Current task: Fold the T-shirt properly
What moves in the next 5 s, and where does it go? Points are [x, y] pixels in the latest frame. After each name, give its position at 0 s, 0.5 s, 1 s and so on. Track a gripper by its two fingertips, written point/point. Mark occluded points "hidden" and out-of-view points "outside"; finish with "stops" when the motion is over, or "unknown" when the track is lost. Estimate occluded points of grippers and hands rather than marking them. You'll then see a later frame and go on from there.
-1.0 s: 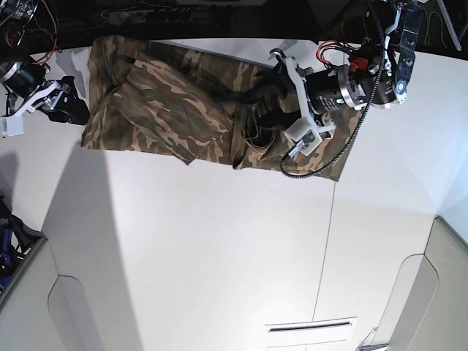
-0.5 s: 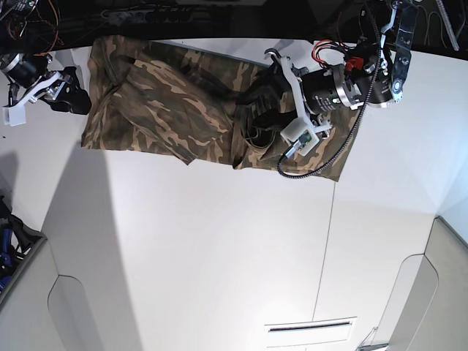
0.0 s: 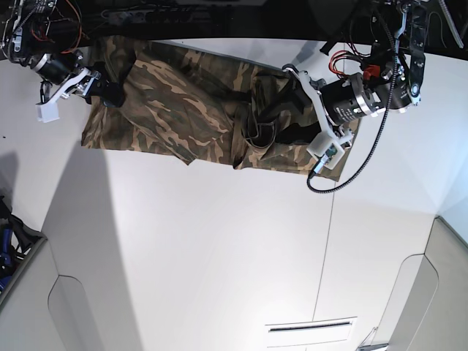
camouflage T-shirt: [209, 110] [211, 111] [164, 141] [136, 166] [180, 167] [212, 150] [214, 150] [214, 150] [215, 149] [222, 150] [233, 150]
robot's left gripper: [277, 141]/[259, 120] [306, 156]/[286, 138] [350, 161]/[329, 147] [322, 140]/[302, 124] [275, 119]/[257, 103] [276, 114]/[258, 100] [301, 127]/[283, 115] [267, 126]/[266, 125] [204, 112]/[203, 111] [254, 118]/[253, 117] [289, 163]/[288, 162]
robot's right gripper: [123, 102]/[108, 100] [139, 107]/[138, 107] [69, 141]/[67, 141] [48, 202]/[46, 202] [152, 199]/[150, 199] [244, 141]/[226, 164] [276, 125]/[261, 151] [223, 247]/[223, 247] [205, 227]/[204, 227] [188, 202]/[187, 202] [187, 159]/[187, 159]

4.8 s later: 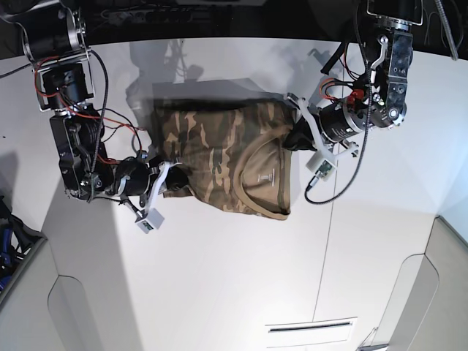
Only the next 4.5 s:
camouflage T-shirt: [229, 154] [240, 146] [239, 145] [241, 152] [251, 162] [259, 159] stops
robot's left gripper: [282, 147]/[281, 146] [307, 179]/[306, 178] [292, 124]/[291, 123] [287, 139]/[286, 138] [293, 197]/[292, 196] [317, 205]/[316, 204] [354, 153]/[353, 153] [377, 34]/[376, 33] outside outside
robot's right gripper: [183, 181]/[183, 181] [168, 171]/[168, 171] [158, 185]/[158, 185] [186, 177]/[186, 177] [201, 154]/[201, 154] [205, 142]/[204, 142] [153, 124]/[153, 124] [134, 27]/[134, 27] outside outside

